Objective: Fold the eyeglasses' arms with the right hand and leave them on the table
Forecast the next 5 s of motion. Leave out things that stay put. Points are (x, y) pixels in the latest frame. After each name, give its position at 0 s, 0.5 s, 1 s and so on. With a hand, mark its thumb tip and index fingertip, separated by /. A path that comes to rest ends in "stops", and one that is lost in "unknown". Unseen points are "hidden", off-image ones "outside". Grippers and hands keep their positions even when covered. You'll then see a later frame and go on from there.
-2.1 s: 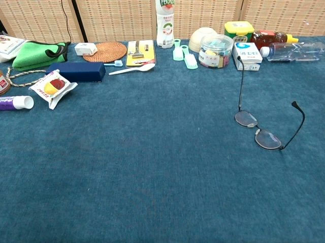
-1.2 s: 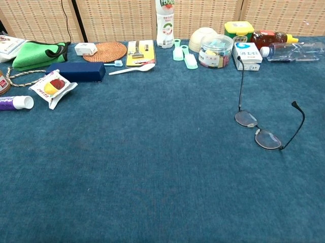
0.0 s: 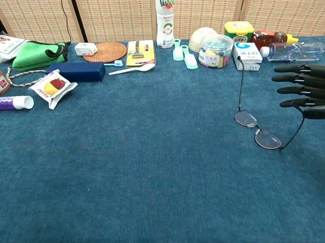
thin-framed eyeglasses: (264, 120) (264, 120) (260, 120) (251, 122) (240, 128) (236, 132) (236, 132) (236, 132) (234, 128) (230, 121) (228, 117)
right robot hand: (303, 114)/(274, 70) (269, 122)/(253, 75) (244, 137)/(229, 83) (219, 161)/(201, 98) (202, 182)/(182, 115) (204, 180)/(182, 112) (231, 168)/(204, 103) (254, 160)/(227, 101) (254, 154)/(227, 98) (252, 143)/(229, 90) (261, 134)/(236, 84)

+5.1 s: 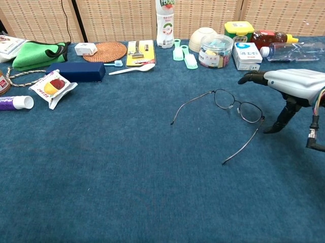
thin-framed eyeglasses: (227, 116) (227, 116) (226, 118) (225, 120) (224, 121) (225, 116) (228, 112) (233, 112) (236, 115) stops
right robot hand: (263, 132)/(238, 83) (268, 140)/(240, 99) (261, 141)/(236, 107) (256, 141)/(235, 113) (253, 140)/(237, 118) (251, 138)/(239, 117) (251, 133)/(245, 116) (255, 129)/(251, 113) (256, 122)/(246, 102) (236, 115)/(220, 86) (204, 117)/(189, 82)

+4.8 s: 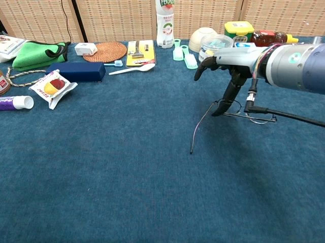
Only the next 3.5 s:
thin-framed eyeglasses: (236, 115) (236, 115) (238, 116) (244, 116) (245, 112) (246, 108) stops
right robot hand: (212, 115)/(195, 80) (196, 119)/(182, 85) (197, 124)/(183, 91) (219, 126)/(203, 91) (244, 123)/(225, 90) (260, 118)/(241, 84) (285, 102)/(268, 60) outside

